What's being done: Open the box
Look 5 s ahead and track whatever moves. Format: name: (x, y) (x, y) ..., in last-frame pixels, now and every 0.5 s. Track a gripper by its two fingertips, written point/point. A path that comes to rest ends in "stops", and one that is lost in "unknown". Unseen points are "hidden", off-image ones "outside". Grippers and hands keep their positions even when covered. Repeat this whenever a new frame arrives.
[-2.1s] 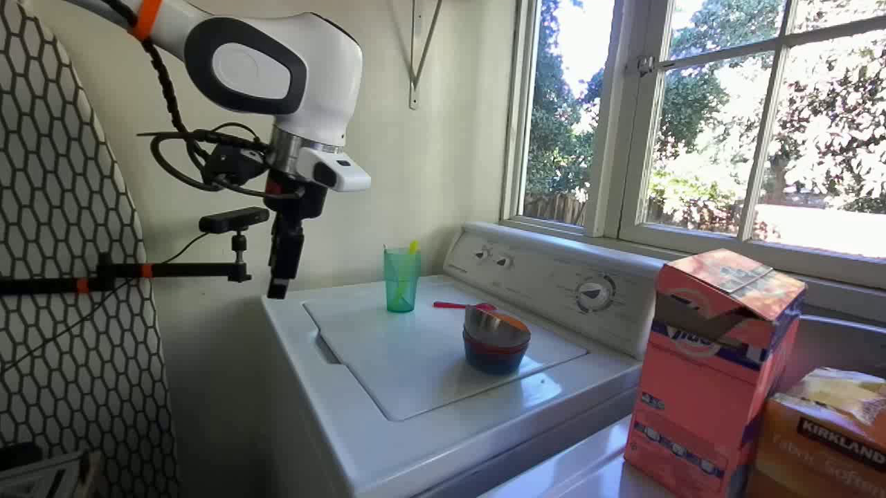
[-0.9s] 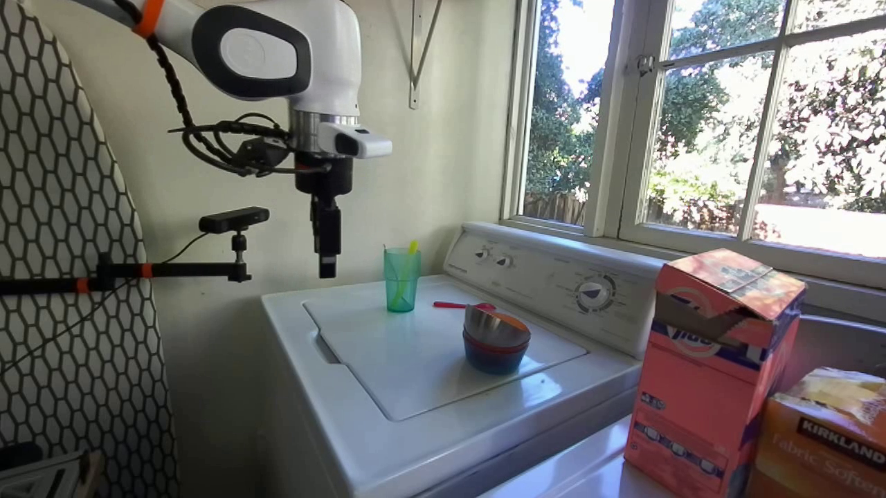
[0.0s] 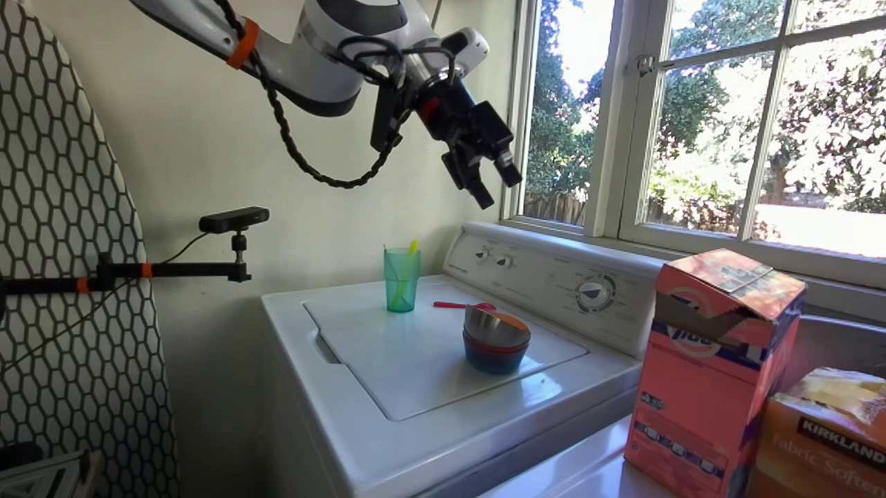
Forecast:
gripper: (520, 181)/(494, 205) (580, 149)/(553, 188) (619, 134)/(586, 189) (659, 115)/(626, 177) (657, 180)/(614, 227) (667, 187)/(623, 235) (696, 227)/(648, 274) (731, 220)/(683, 271) (731, 222)/(684, 272) (730, 230)/(682, 279) (749, 211)/(701, 265)

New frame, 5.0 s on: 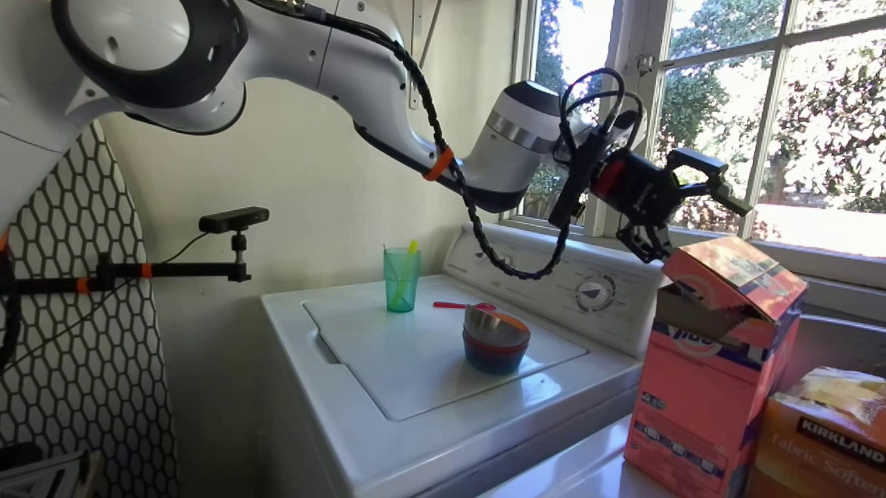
gripper: (749, 211)/(701, 265) (781, 188)/(729, 250) (799, 226)/(730, 273) (828, 215)/(747, 244) (812, 229)/(741, 239) (780, 235)/(741, 236) (775, 234)/(779, 235) (731, 281)/(765, 283) (760, 247)/(791, 244) (779, 209)/(792, 204) (753, 209)/(760, 208)

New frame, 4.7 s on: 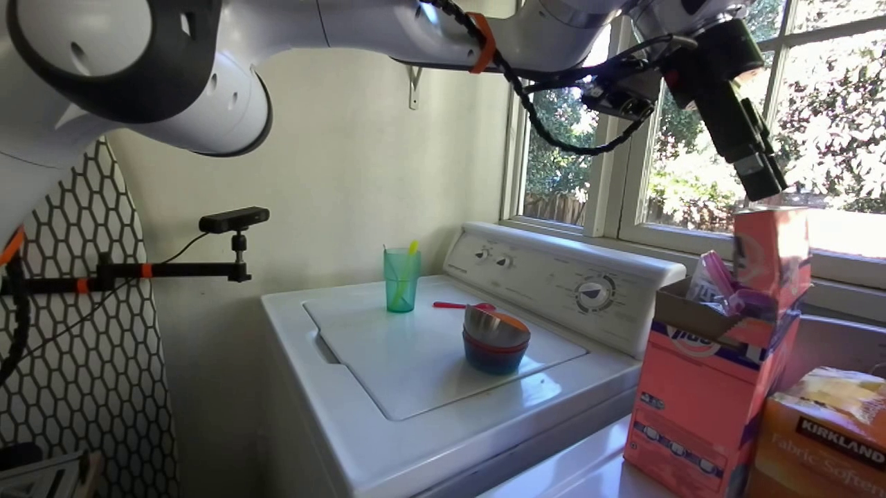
gripper: (773, 194)/(781, 191) (756, 212)/(761, 212) (767, 176)/(740, 191) (726, 191)/(690, 222) (716, 210)/(672, 253) (727, 210)/(679, 261) (729, 221)/(679, 272) (731, 222)/(681, 272) (741, 222)/(690, 270) (768, 202)/(713, 250) (823, 194)/(757, 243)

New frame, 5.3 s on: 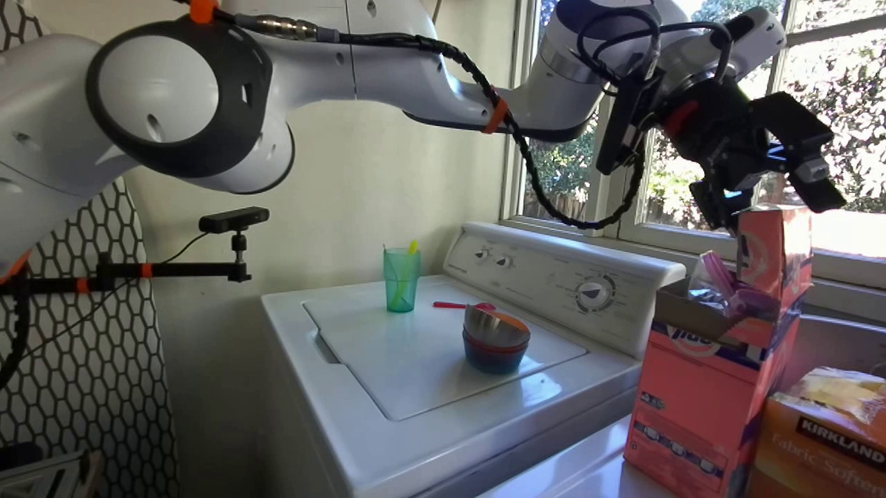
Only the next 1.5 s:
orange Tide detergent box: (717, 368) (724, 372) (727, 377) (730, 382)
gripper: (837, 205)/(771, 250) (850, 174)/(793, 217) (813, 230)/(780, 258) (816, 208)/(765, 226)

